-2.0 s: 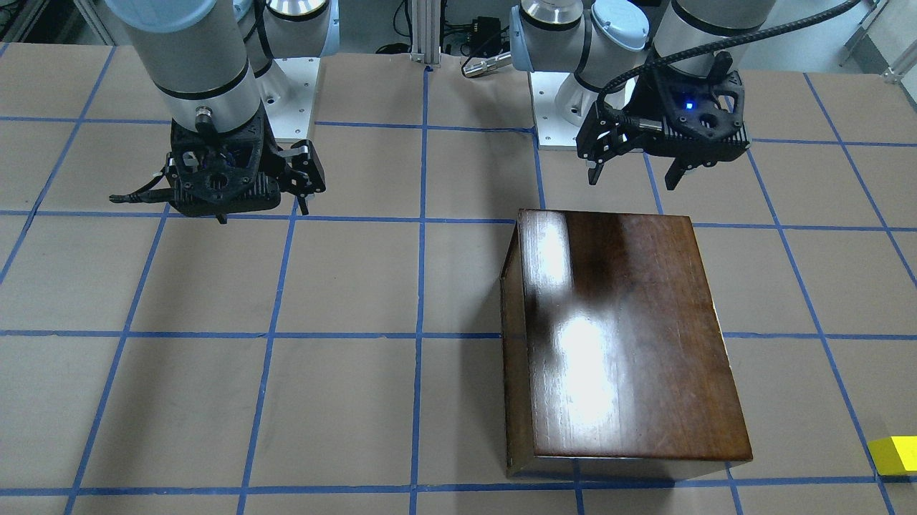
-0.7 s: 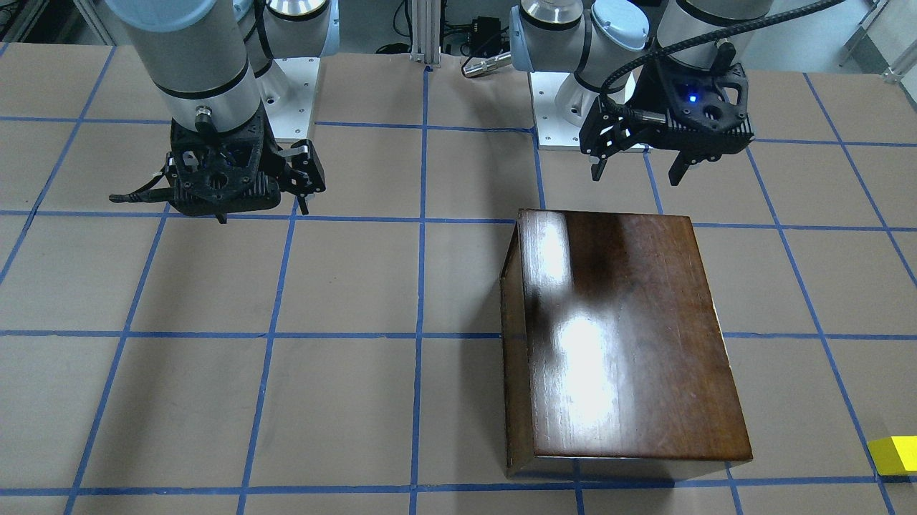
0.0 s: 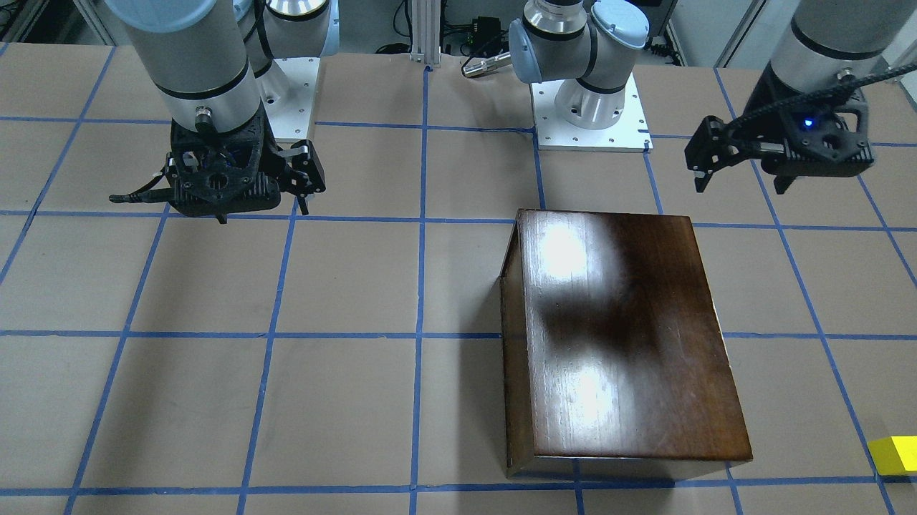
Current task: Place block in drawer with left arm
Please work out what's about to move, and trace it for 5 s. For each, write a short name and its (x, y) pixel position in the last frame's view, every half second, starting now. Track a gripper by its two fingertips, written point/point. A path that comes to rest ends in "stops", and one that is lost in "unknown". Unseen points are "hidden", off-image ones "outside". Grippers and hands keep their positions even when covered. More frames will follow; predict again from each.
light wooden drawer with dark front: hidden hidden hidden hidden hidden hidden hidden (639, 348) (656, 348) (673, 348) (690, 348)
robot's left gripper: (773, 189)/(700, 187) (853, 205)/(783, 197) (858, 243)/(797, 229) (824, 295)/(773, 280) (783, 311)/(741, 302) (759, 323)/(718, 313) (749, 335)/(708, 325) (747, 343)/(706, 333) (757, 347)/(715, 336) (778, 343)/(737, 333) (803, 336)/(761, 328)

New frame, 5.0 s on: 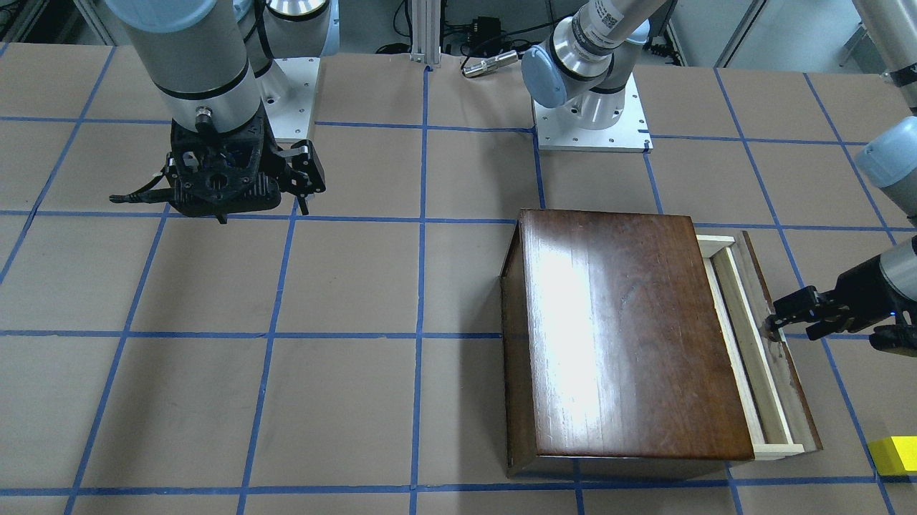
light wooden drawer with dark front: (692, 348) (712, 348) stops
robot's left gripper: (805, 335)/(763, 328) (824, 327)/(784, 320) (834, 323)/(792, 316) (855, 289)/(807, 283) (862, 212)/(809, 205) (826, 181)/(767, 177) (714, 188)/(649, 190) (648, 193)/(581, 194) (652, 192)/(585, 194) (729, 207)/(661, 203) (857, 241)/(789, 220)

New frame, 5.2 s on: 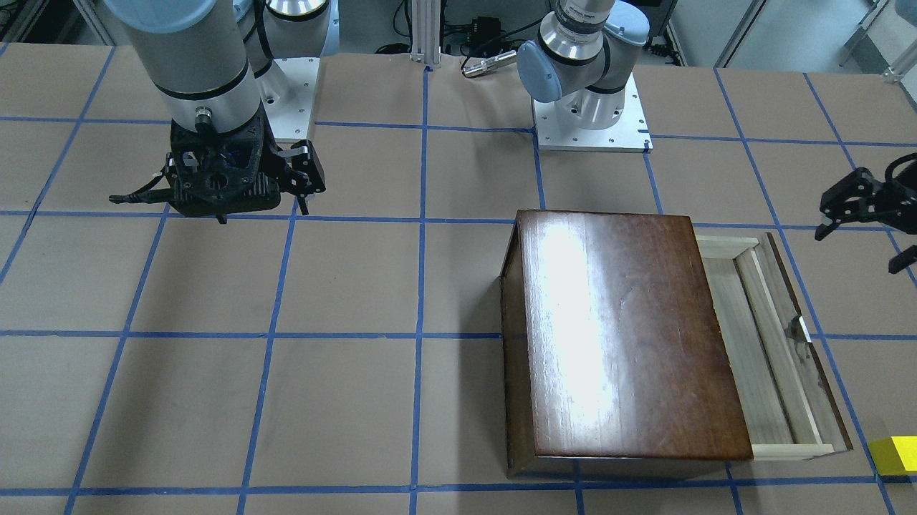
robot's left gripper: (886, 269)/(819, 238) outside/(875, 287) outside/(905, 352) outside/(894, 387) outside/(896, 400) outside/(907, 416) outside/(900, 422) (916, 481)/(890, 425) (908, 483)/(882, 427) (902, 482)/(878, 429) (894, 472)/(879, 439)

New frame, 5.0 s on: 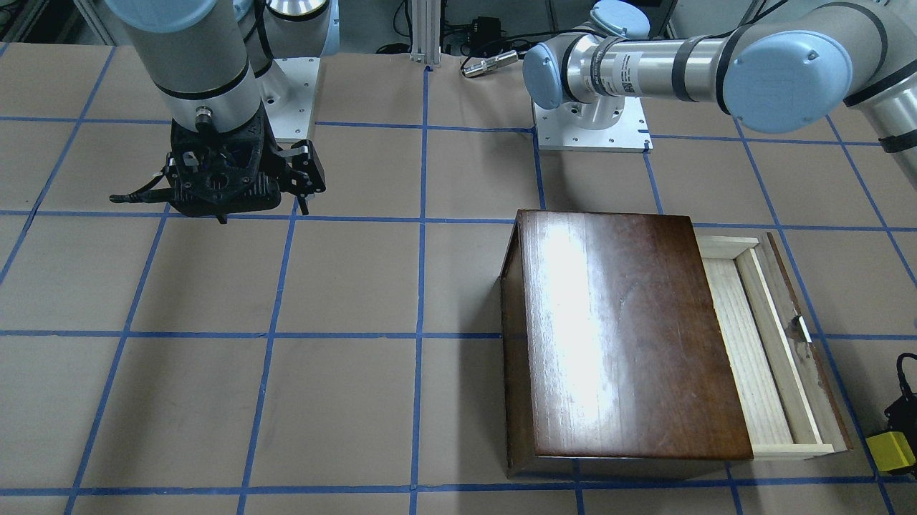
yellow block: (890, 451) (891, 451) (896, 445) (907, 423) (913, 400) (857, 377) (802, 354) (759, 338) (751, 338) (743, 338) (741, 338)
robot's left gripper: (894, 472)/(879, 439) (896, 472)/(881, 440) (896, 473)/(881, 440) (903, 470)/(887, 437) outside (914, 359)/(893, 324) (815, 348)/(799, 313) (752, 362)/(740, 329) (740, 363)/(725, 323) (756, 337)/(729, 281) (766, 249)/(721, 196)

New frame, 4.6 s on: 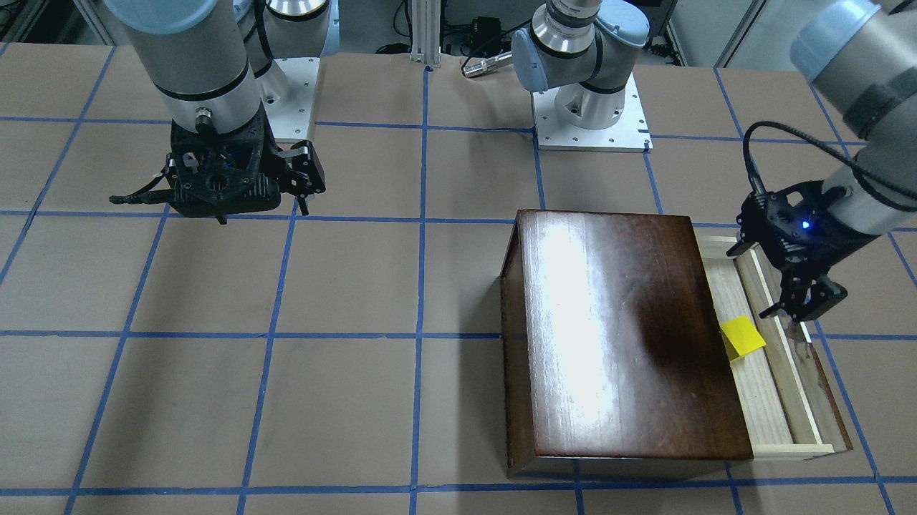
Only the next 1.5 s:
robot's left gripper: (760, 317)/(730, 260) (760, 235)/(708, 185) (682, 207)/(615, 181) (633, 185)/(565, 182)

